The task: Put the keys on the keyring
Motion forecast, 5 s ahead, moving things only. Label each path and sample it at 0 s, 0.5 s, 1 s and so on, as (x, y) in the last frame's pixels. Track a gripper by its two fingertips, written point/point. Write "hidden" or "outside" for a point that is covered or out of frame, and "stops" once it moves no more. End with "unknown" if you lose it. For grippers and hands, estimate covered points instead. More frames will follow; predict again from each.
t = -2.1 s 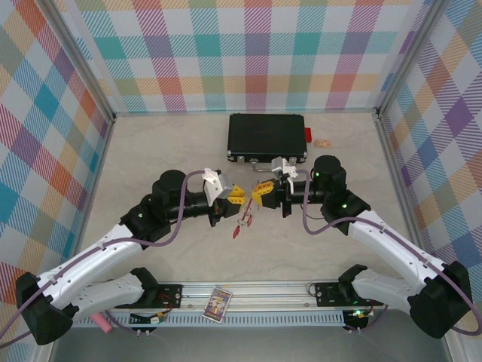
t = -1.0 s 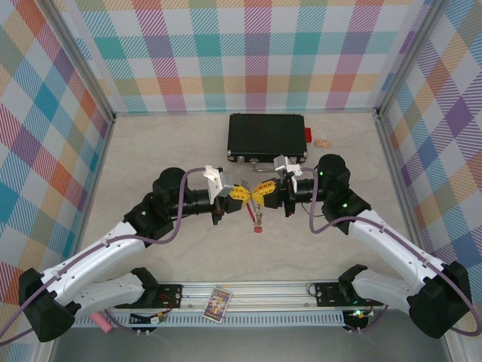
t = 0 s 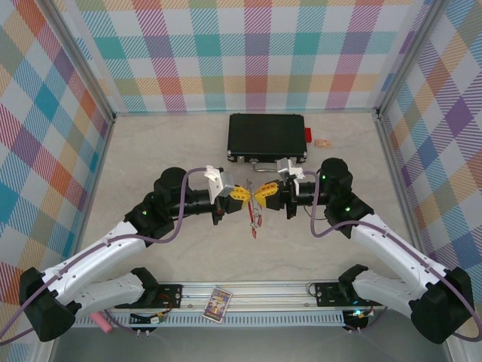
large metal keyring with red grip and tags: (252, 204) (253, 204) (254, 202) (255, 193) (255, 185) (255, 185) (252, 186) (251, 186) (253, 188) stops
key with red tag: (258, 194) (258, 193) (258, 201) (259, 192) (260, 182) (261, 180) (259, 181) (258, 183) stops
robot's left gripper: (251, 197)/(251, 197) (252, 195)/(253, 199) (253, 196)/(253, 196) (254, 181)/(254, 181) (255, 173)/(255, 173) stops
robot's right gripper: (255, 196)/(255, 196) (254, 198)/(254, 198) (256, 199)/(256, 192) (264, 197)/(267, 186) (261, 190)/(265, 179) (256, 187)/(257, 179) (256, 185)/(256, 185) (253, 188)/(253, 187) (259, 191)/(260, 187) (265, 184)/(267, 176) (260, 176)/(261, 170)

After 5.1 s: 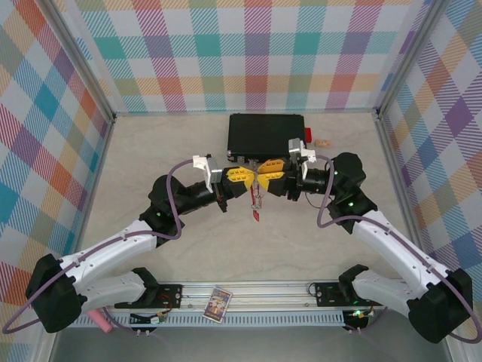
large metal keyring with red grip and tags: (255, 188) (255, 188) (255, 189) (254, 194) (251, 198) (250, 198) (247, 202) stops
key with red tag: (258, 186) (257, 187) (258, 188) (257, 192) (258, 195) (255, 197) (252, 198) (252, 199) stops
robot's left gripper: (254, 174)/(254, 174) (254, 176)/(254, 176) (254, 176)/(254, 176) (248, 177)/(251, 183) (243, 183)/(245, 187) (243, 194)/(244, 198) (243, 196)/(243, 198) (243, 196)/(244, 199) (245, 200)/(245, 201) (244, 200)/(245, 202) (236, 189)/(238, 198)
robot's right gripper: (259, 177)/(259, 170) (256, 181)/(256, 175) (257, 179)/(257, 178) (256, 182)/(256, 182) (256, 187)/(256, 187) (252, 192)/(252, 192) (249, 195)/(249, 195) stops

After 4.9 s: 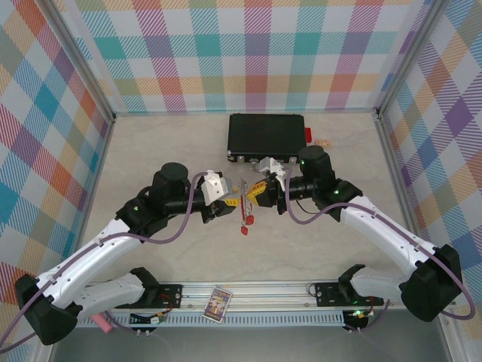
large metal keyring with red grip and tags: (245, 203) (246, 204) (246, 205) (247, 205) (247, 205) (246, 201) (248, 186) (248, 184) (248, 183) (248, 181) (243, 179)
key with red tag: (250, 201) (250, 202) (250, 202) (250, 201) (250, 201) (252, 198) (252, 183) (253, 180) stops
robot's left gripper: (236, 191)/(239, 200) (241, 191)/(243, 199) (243, 193)/(245, 198) (243, 194)/(244, 197) (244, 196)/(244, 196) (245, 191)/(245, 191) (244, 175)/(244, 175) (243, 168)/(243, 168) (246, 169)/(246, 169) stops
robot's right gripper: (248, 196)/(248, 196) (248, 197)/(248, 197) (248, 197)/(248, 197) (248, 198)/(248, 198) (248, 199)/(248, 199) (256, 193)/(259, 185) (259, 188)/(263, 176) (254, 184)/(257, 172) (249, 182)/(250, 174) (249, 179)/(249, 178) (244, 185)/(244, 184)

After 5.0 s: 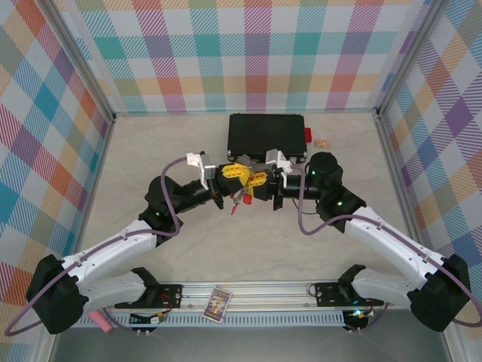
large metal keyring with red grip and tags: (243, 179) (249, 181) (248, 183) (247, 186) (249, 188) (247, 188) (249, 191) (249, 190) (248, 188) (248, 186) (237, 183)
key with red tag: (253, 176) (257, 176) (258, 177) (258, 177) (258, 177) (255, 180) (256, 180) (256, 178) (256, 176) (254, 176) (243, 173)
robot's left gripper: (249, 170)/(249, 170) (246, 170)/(246, 170) (246, 173)/(246, 173) (247, 178)/(247, 178) (246, 180)/(246, 180) (246, 179)/(246, 179) (245, 185)/(245, 185) (245, 186)/(245, 186) (238, 172)/(248, 190) (214, 160)/(237, 179) (186, 158)/(214, 169)
robot's right gripper: (244, 185)/(244, 184) (249, 183)/(250, 182) (252, 184)/(253, 183) (252, 182)/(253, 181) (252, 184)/(252, 183) (248, 188)/(248, 187) (251, 186)/(251, 186) (252, 186)/(252, 185) (254, 180)/(254, 179) (251, 179)/(251, 179) (238, 179)/(238, 178)

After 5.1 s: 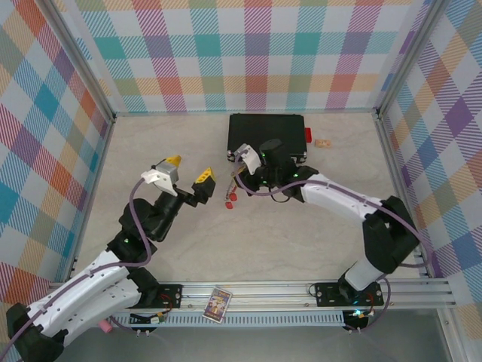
large metal keyring with red grip and tags: (234, 182) (216, 187) (222, 188) (227, 189) (234, 195) (240, 201) (243, 202) (246, 203) stops
key with red tag: (241, 172) (231, 179) (237, 186) (242, 192) (252, 205) (261, 213) (263, 216) (266, 219) stops
robot's left gripper: (181, 158)/(209, 168) (167, 159)/(197, 166) (167, 160)/(197, 167) (168, 160)/(198, 167) (170, 161)/(200, 167) (170, 161)/(200, 167) (170, 161)/(200, 167) (170, 161)/(200, 167) (173, 161)/(203, 167) (170, 164)/(200, 163) (145, 174)/(173, 171)
robot's right gripper: (234, 178)/(234, 178) (219, 179)/(219, 179) (225, 188)/(226, 188) (233, 193)/(233, 192) (245, 206)/(246, 206) (259, 218)/(260, 218) (266, 221)/(267, 221) (266, 223)/(271, 221) (271, 205)/(284, 199) (308, 176)/(336, 177) (326, 179)/(354, 182)

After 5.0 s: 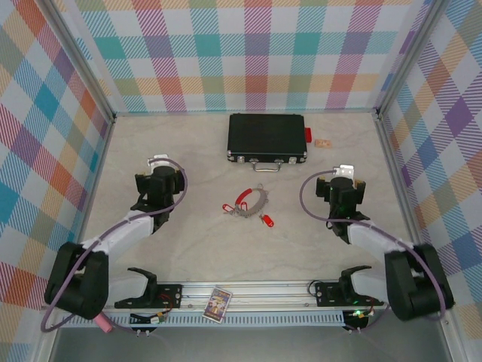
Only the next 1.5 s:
robot's left gripper: (145, 174)/(173, 171) (151, 181)/(177, 180) stops
robot's right gripper: (326, 179)/(354, 182) (324, 173)/(351, 175) (322, 174)/(347, 175) (321, 174)/(347, 175)

